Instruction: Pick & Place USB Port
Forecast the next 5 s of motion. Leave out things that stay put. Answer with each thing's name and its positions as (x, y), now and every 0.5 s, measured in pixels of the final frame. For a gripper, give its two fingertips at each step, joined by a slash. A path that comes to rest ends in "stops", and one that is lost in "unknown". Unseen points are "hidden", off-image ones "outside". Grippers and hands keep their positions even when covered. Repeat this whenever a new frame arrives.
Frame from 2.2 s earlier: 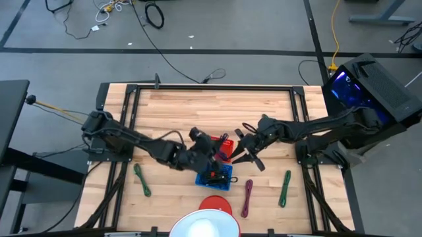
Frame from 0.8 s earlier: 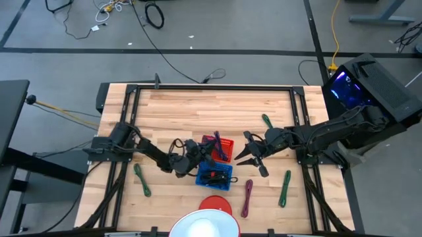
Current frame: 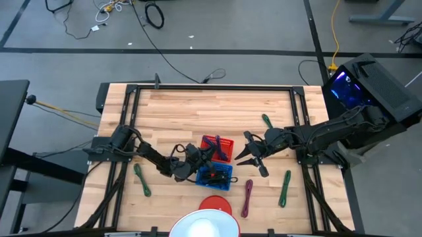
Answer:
robot's left gripper: (216, 145)/(216, 146) (212, 146)/(215, 149) (192, 154)/(195, 157) (178, 162)/(179, 162) (176, 155)/(177, 157) (196, 179)/(197, 182) (166, 174)/(167, 176) (139, 181)/(141, 181) (142, 184)/(144, 184) (140, 180)/(147, 180) (140, 180)/(148, 180)

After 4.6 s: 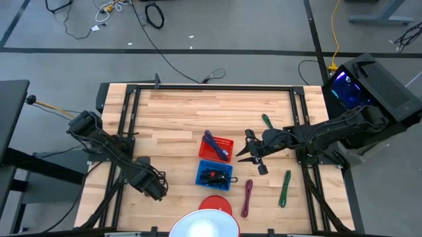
green bundled cable: hidden hidden hidden hidden (181, 148) (196, 138) (205, 137) (212, 131) (210, 135) (211, 137) (212, 138)
robot's left gripper: (140, 179)/(148, 179) (140, 182)/(148, 182) (140, 189)/(145, 189) (142, 183)/(142, 183) (180, 151)/(180, 151) (197, 139)/(197, 139) (213, 142)/(214, 143) (215, 136)/(215, 137) (211, 141)/(212, 141) (215, 143)/(216, 143) (215, 144)/(216, 144)

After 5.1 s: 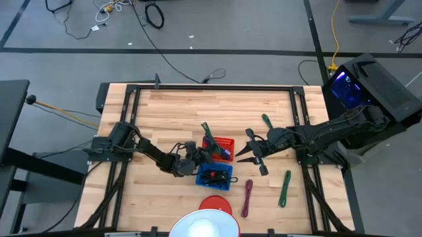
green bundled cable: (212, 138) (213, 140) (214, 143) (215, 144) stops
green bundled cable: (271, 128) (271, 128) (271, 128) (271, 128) (271, 128) (271, 128) (271, 128) (271, 128) (268, 130) (251, 121) (230, 138)
robot's left gripper: (215, 144)/(216, 144) (216, 145)/(218, 146) (218, 147)/(221, 148) (223, 149)/(226, 152) (224, 153)/(227, 158) (209, 146)/(211, 153) (191, 143)/(193, 150) (190, 144)/(192, 150) (190, 143)/(192, 149) stops
robot's right gripper: (237, 162)/(235, 157) (237, 162)/(236, 157) (238, 162)/(236, 157) (238, 162)/(236, 157) (238, 143)/(238, 138) (255, 122)/(258, 117) (261, 122)/(266, 117) (267, 128)/(273, 124) (269, 133)/(271, 131) (251, 124)/(251, 124) (231, 140)/(231, 140)

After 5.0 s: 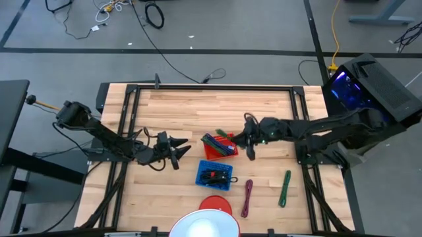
green bundled cable: (230, 138) (218, 144) (217, 145) (217, 146) (216, 149) stops
robot's left gripper: (188, 140)/(191, 146) (188, 140)/(191, 146) (188, 140)/(191, 146) (188, 140)/(191, 146) (188, 140)/(191, 146) (188, 140)/(191, 146) (188, 140)/(191, 146) (189, 141)/(192, 147) (189, 142)/(192, 148) (190, 149)/(191, 155) (188, 148)/(190, 154)
robot's right gripper: (231, 140)/(231, 140) (222, 148)/(222, 148) (220, 147)/(220, 147) (219, 148)/(220, 148) (219, 147)/(219, 145) (216, 146)/(217, 139) (232, 174)/(230, 168) (266, 185)/(267, 181) (281, 188)/(285, 185) (284, 184)/(288, 181) (286, 190)/(293, 186)

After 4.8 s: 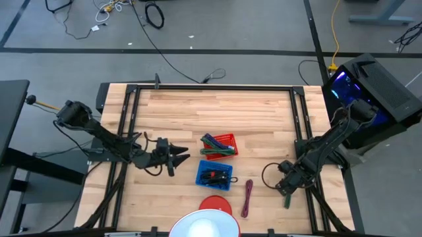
green bundled cable: (289, 190) (292, 189) (289, 182) (266, 154) (238, 141) (222, 142) (219, 143) (218, 141) (219, 141) (217, 143) (213, 145)
robot's right gripper: (287, 190)/(294, 186) (288, 190)/(294, 185) (290, 186)/(290, 185) (258, 156)/(258, 156) (226, 138)/(226, 137) (219, 143)/(219, 143) (218, 144)/(218, 144) (217, 137)/(217, 137) (217, 141)/(217, 141) (216, 142)/(216, 141) (214, 144)/(215, 139)

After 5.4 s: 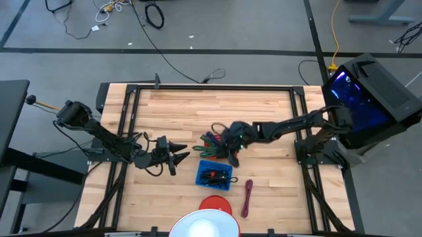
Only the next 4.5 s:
maroon bundled cable: (247, 198) (247, 198) (247, 198) (247, 198) (247, 198) (248, 198) (247, 197) (245, 194) (244, 187) (227, 150)
robot's right gripper: (215, 156)/(215, 152) (232, 202)/(229, 197) (244, 215)/(241, 209) (252, 205)/(248, 200) (250, 208)/(244, 200) (248, 202)/(243, 195) (248, 200)/(244, 194) (246, 201)/(246, 201) (244, 194)/(244, 194) (224, 150)/(224, 150)

